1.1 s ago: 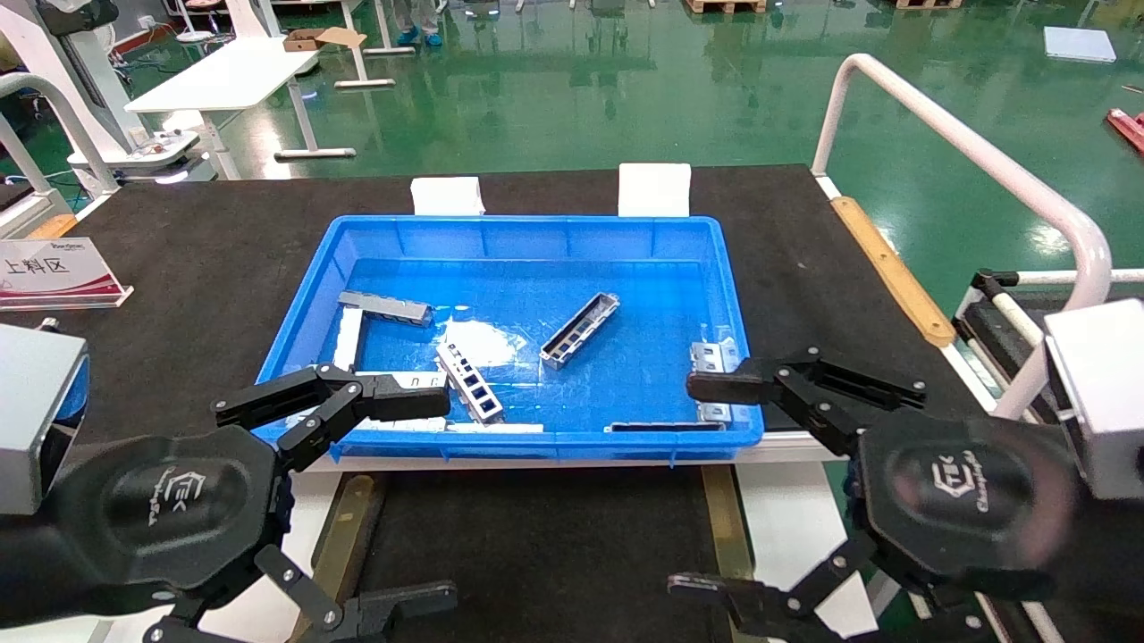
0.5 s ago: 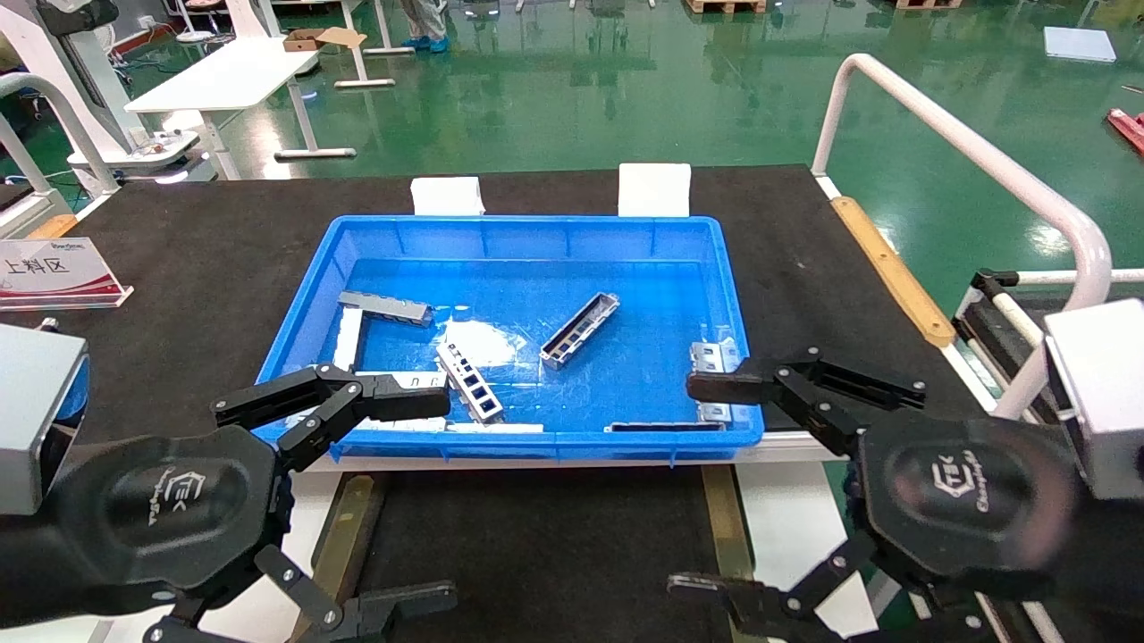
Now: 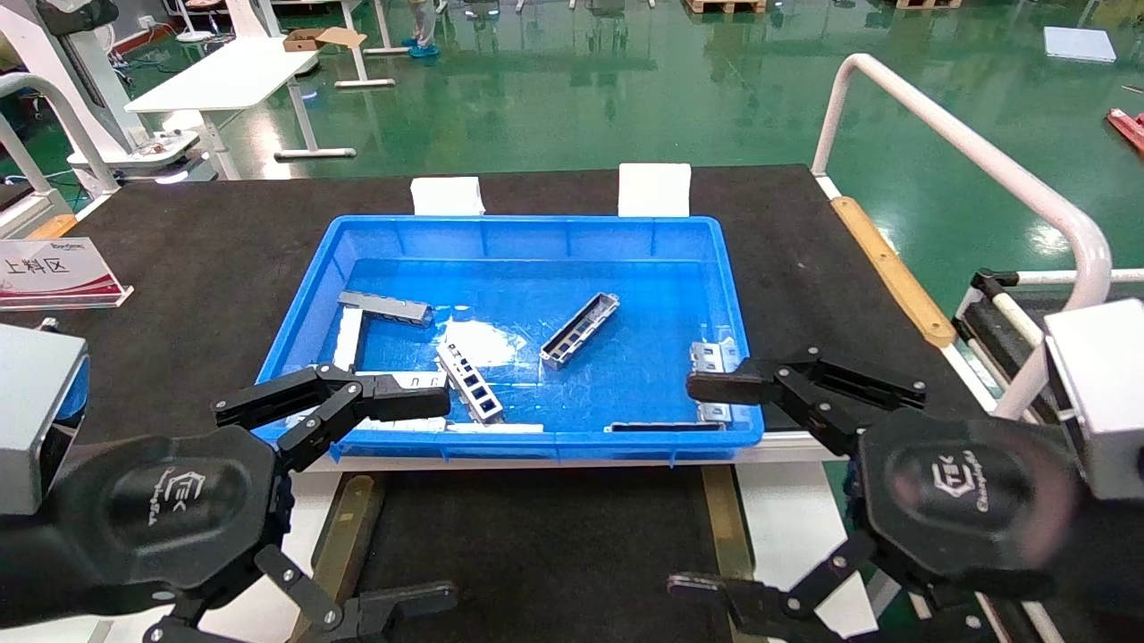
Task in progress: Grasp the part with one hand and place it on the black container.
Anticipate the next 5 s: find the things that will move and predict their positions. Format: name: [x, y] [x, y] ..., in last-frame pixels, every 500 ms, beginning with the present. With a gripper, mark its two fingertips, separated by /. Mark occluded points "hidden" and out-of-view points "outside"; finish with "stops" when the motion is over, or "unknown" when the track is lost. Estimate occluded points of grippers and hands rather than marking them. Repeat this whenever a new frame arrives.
metal channel bracket: [579, 330] [579, 330] [579, 330] [579, 330] [579, 330] [580, 330] [581, 329] [588, 273] [625, 310] [602, 444] [547, 573]
robot's left gripper: [382, 575]/[392, 410] [426, 514]/[418, 377] [527, 369]/[491, 294] [591, 328]/[549, 278] [596, 349]/[554, 304] [587, 357]/[552, 321] [575, 348]/[557, 330] [584, 288]/[573, 278] [602, 284]/[591, 268] [581, 531]/[572, 510] [546, 573]/[533, 564]
robot's right gripper: [695, 558]/[704, 405] [695, 558]/[704, 405] [695, 558]/[704, 405] [695, 558]/[704, 405] [694, 556]/[702, 406] [683, 538]/[691, 417] [670, 501]/[675, 443] [668, 478]/[670, 463] stops

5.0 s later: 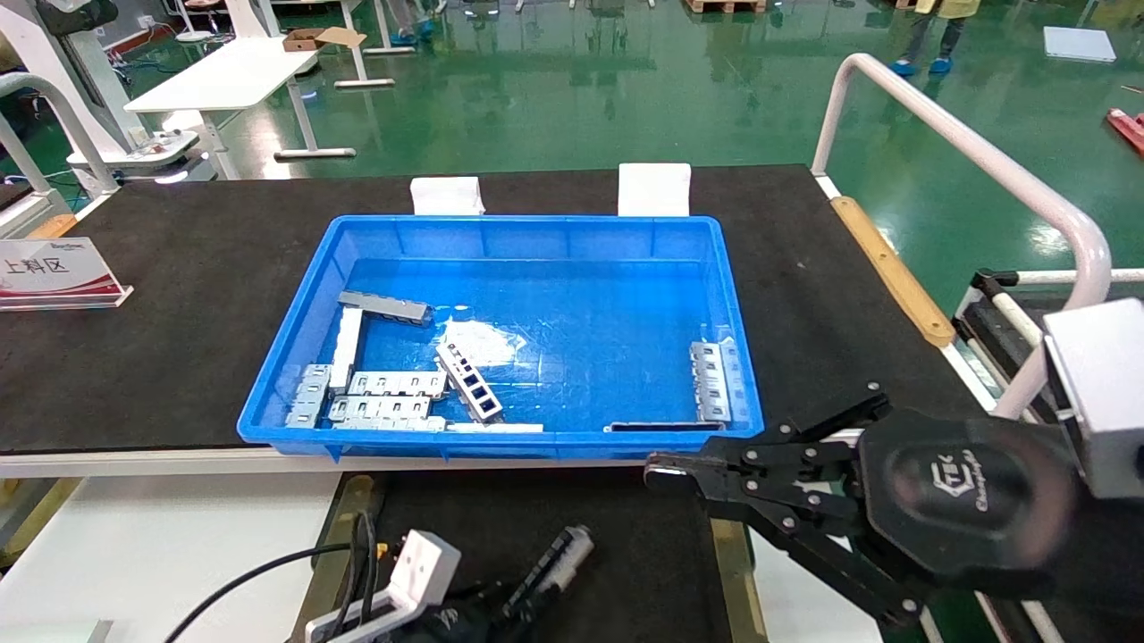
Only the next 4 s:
metal channel bracket: [547, 573] [550, 556] [554, 539] [558, 531] stops
robot's left gripper: [546, 573]/[533, 564] [555, 537]/[542, 536] [555, 534]/[542, 535] [554, 545]/[541, 547] [560, 539]/[539, 541] [570, 549]/[530, 535] [580, 576]/[534, 526] [560, 530]/[519, 450] [540, 440]/[500, 346]
robot's right gripper: [668, 475]/[669, 467] [668, 475]/[669, 467] [668, 475]/[669, 467] [668, 475]/[669, 467] [668, 487]/[671, 455] [676, 521]/[683, 428] [690, 551]/[699, 409] stops

